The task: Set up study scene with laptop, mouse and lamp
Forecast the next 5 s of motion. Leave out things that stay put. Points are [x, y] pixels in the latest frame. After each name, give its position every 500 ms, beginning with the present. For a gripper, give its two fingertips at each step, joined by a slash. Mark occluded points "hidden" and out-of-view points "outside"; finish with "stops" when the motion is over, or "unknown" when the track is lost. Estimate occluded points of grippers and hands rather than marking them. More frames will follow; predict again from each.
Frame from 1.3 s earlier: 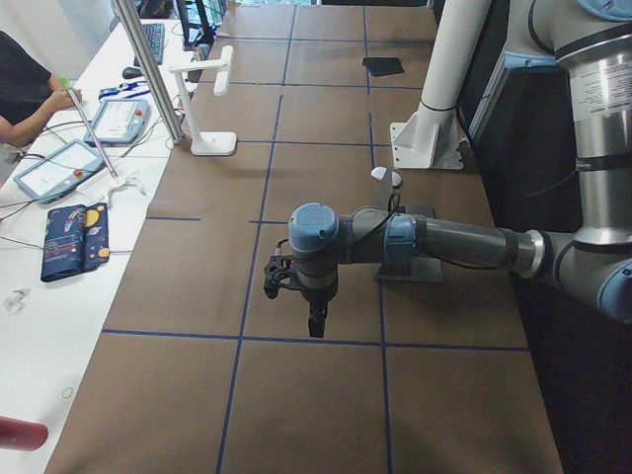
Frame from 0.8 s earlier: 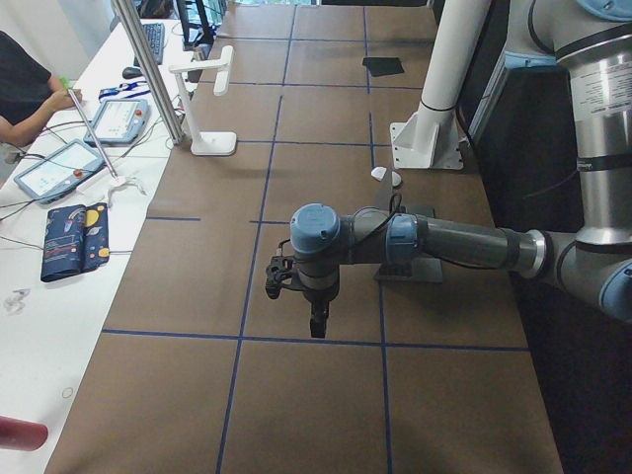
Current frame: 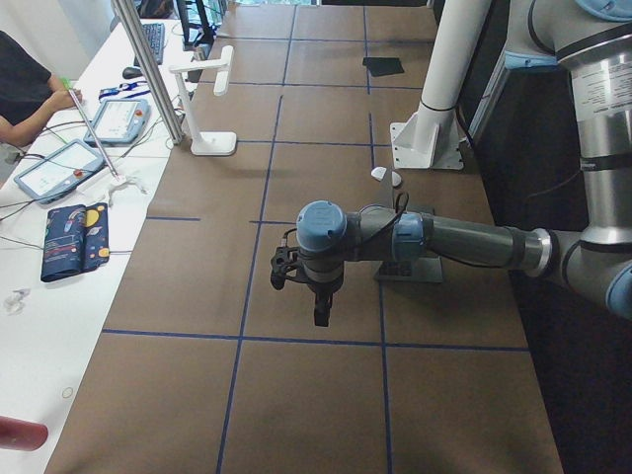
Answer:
grey open laptop: [403, 240] [403, 240] [403, 240] [403, 240] [403, 240] [403, 240] [403, 240] [403, 240] [403, 240] [390, 236] [370, 229]
robot's left gripper: [324, 319]/[329, 284] [333, 275]/[335, 241] [361, 223]/[351, 195] [380, 201]/[361, 181] [388, 192]/[361, 180] [401, 197]/[373, 189] [407, 200]/[378, 194] [407, 205]/[379, 200] [403, 208]/[381, 205] [389, 204]/[385, 204] [368, 196]/[366, 196]

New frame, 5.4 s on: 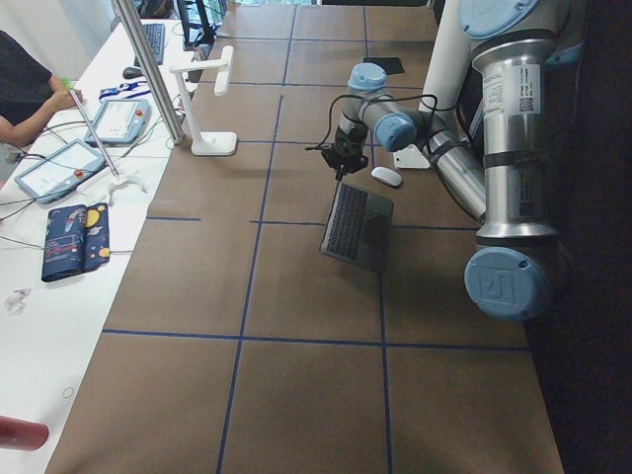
grey open laptop: [355, 224] [332, 204] [309, 184] [292, 165] [287, 152] [283, 147] stops
robot's left gripper: [342, 182]/[340, 181] [303, 161]/[301, 161] [282, 139]/[281, 139] [274, 119]/[272, 118] [270, 110]/[268, 110] [262, 111]/[261, 110] [261, 110]/[258, 109] [259, 109]/[241, 101] [266, 107]/[243, 95] [285, 106]/[263, 92] [302, 104]/[280, 89]
robot's right gripper: outside [332, 1]/outside [332, 2]/outside [332, 2]/outside [332, 3]/outside [333, 4]/outside [333, 4]/outside [333, 5]/outside [333, 5]/[330, 1] [331, 9]/[329, 6] [333, 23]/[334, 19]

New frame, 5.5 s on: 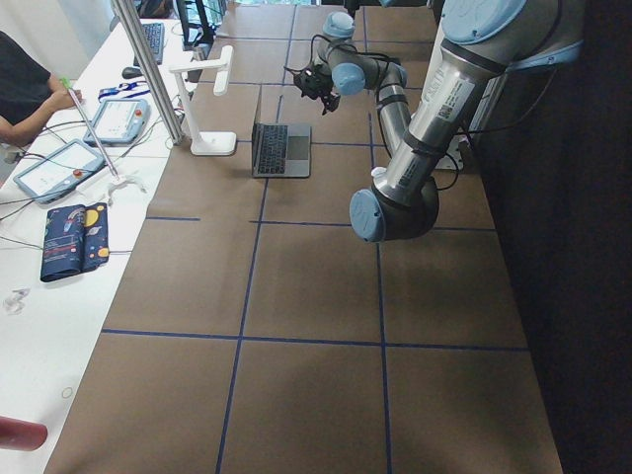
black mouse pad: [383, 66] [383, 66] [383, 66] [383, 66] [383, 66] [383, 66] [378, 67] [363, 73] [345, 82] [326, 90] [311, 96]
robot's left gripper: [322, 114]/[303, 97] [334, 119]/[315, 103] stops
robot's right gripper: [346, 38]/[349, 33] [363, 49]/[364, 44] [367, 56]/[368, 52] [369, 63]/[370, 59] [370, 63]/[370, 60] [370, 61]/[370, 61] [365, 61]/[365, 61] [346, 69]/[346, 69] [330, 77]/[330, 77] [311, 83]/[311, 83] [288, 91]/[288, 91]

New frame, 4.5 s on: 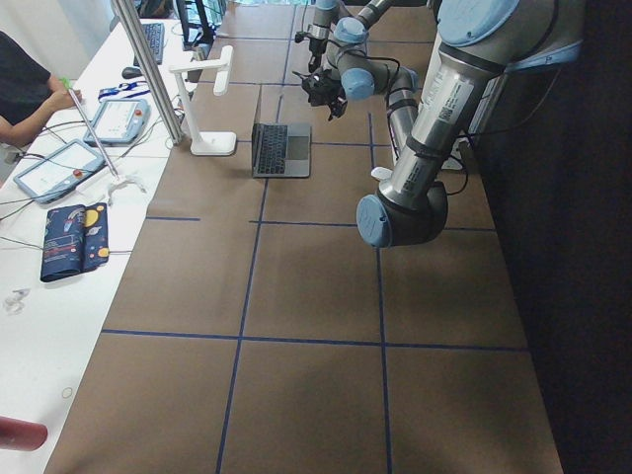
black mouse pad: [325, 91] [311, 96] [297, 102] [287, 106] stops
robot's left gripper: [329, 120]/[311, 103] [330, 120]/[311, 103] [329, 120]/[311, 103] [331, 122]/[312, 105] [349, 132]/[332, 117] [372, 153]/[363, 136] [376, 165]/[378, 149] [381, 164]/[385, 148] [380, 171]/[390, 159] [382, 178]/[393, 164] [385, 180]/[396, 166]
robot's right gripper: [310, 83]/[310, 83] [287, 91]/[287, 91] [277, 94]/[278, 94] [275, 95]/[277, 94] [269, 87]/[277, 84] [269, 72]/[279, 70] [269, 62]/[279, 60] [270, 58]/[280, 56] [273, 55]/[282, 54] stops

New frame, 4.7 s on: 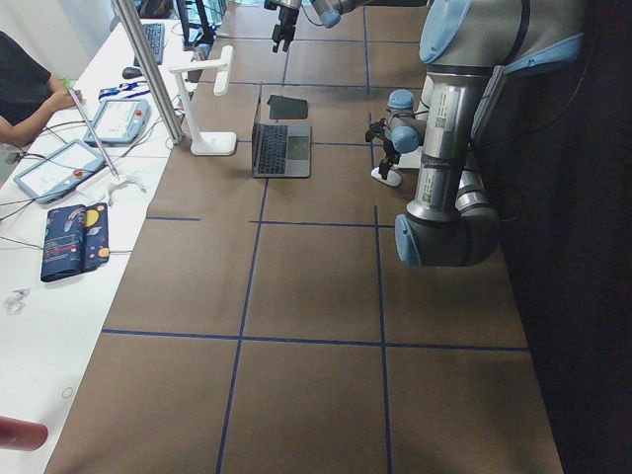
white computer mouse: [386, 177] [386, 177] [386, 177] [386, 177] [386, 177] [386, 177] [385, 174] [384, 172] [375, 158] [361, 139] [337, 123]
robot's left gripper: [385, 179]/[395, 165] [383, 180]/[394, 165] [383, 182]/[394, 168] [384, 185]/[395, 171] [384, 186]/[395, 171] [384, 184]/[395, 170] [383, 185]/[394, 172] [385, 183]/[392, 174] [376, 167]/[382, 157] [358, 146]/[363, 135] [336, 133]/[339, 122]

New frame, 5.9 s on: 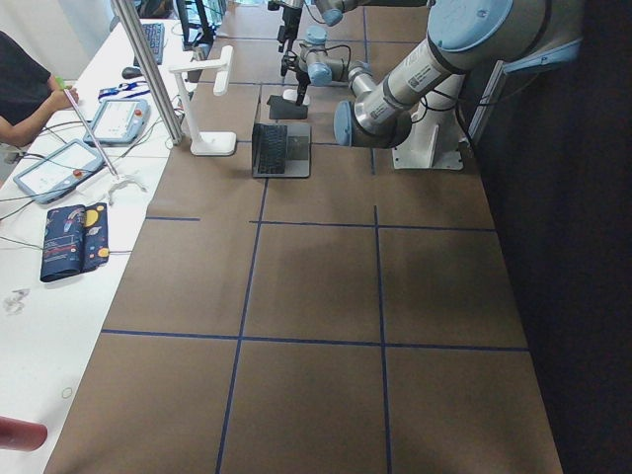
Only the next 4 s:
white computer mouse: [296, 97] [292, 98] [287, 99] [283, 101] stops
robot's left gripper: [299, 106]/[301, 96] [288, 106]/[290, 96] [283, 109]/[284, 99] [285, 109]/[286, 99] [289, 108]/[290, 98] [291, 106]/[292, 90] [291, 92]/[291, 77] [296, 89]/[297, 72] [300, 99]/[303, 80]
robot's right gripper: [282, 54]/[290, 51] [283, 55]/[291, 52] [284, 57]/[292, 54] [284, 57]/[292, 54] [284, 57]/[292, 54] [284, 56]/[292, 53] [283, 48]/[291, 45] [283, 33]/[289, 30] [285, 22]/[290, 18]

